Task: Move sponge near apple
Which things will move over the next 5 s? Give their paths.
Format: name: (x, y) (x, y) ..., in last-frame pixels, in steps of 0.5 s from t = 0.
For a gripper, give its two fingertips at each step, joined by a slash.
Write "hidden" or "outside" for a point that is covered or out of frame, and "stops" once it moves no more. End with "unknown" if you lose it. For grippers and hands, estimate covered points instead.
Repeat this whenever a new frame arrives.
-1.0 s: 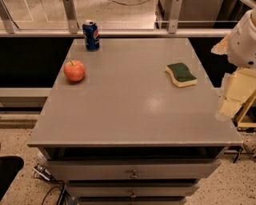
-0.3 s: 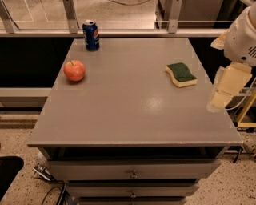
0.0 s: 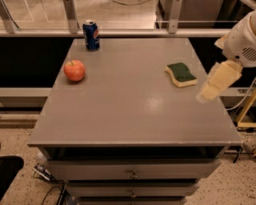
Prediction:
robot gripper with cream fingers: (200, 99)/(216, 44) (183, 97)/(208, 54) (169, 96)/(199, 64) (167, 88)/(201, 57) (166, 85)/(200, 56) (165, 82)/(199, 55) (166, 82)/(198, 56) (167, 84)/(195, 62) (168, 82)/(184, 68) (169, 80)/(182, 68) (170, 79)/(181, 68)

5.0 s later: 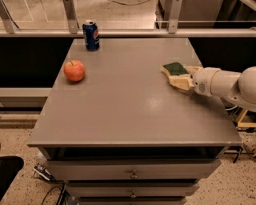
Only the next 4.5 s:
green and yellow sponge: (177, 73) (173, 67) (157, 65) (135, 67) (110, 73) (89, 80) (76, 90) (74, 91) (71, 92) (69, 95)
robot gripper with cream fingers: (170, 79)/(181, 68) (166, 74)/(178, 62) (150, 73)/(162, 59) (130, 77)/(141, 61) (106, 84)/(117, 65) (85, 92)/(95, 71) (74, 101)/(81, 78) (72, 103)/(78, 80) (70, 104)/(75, 81) (69, 107)/(74, 83)

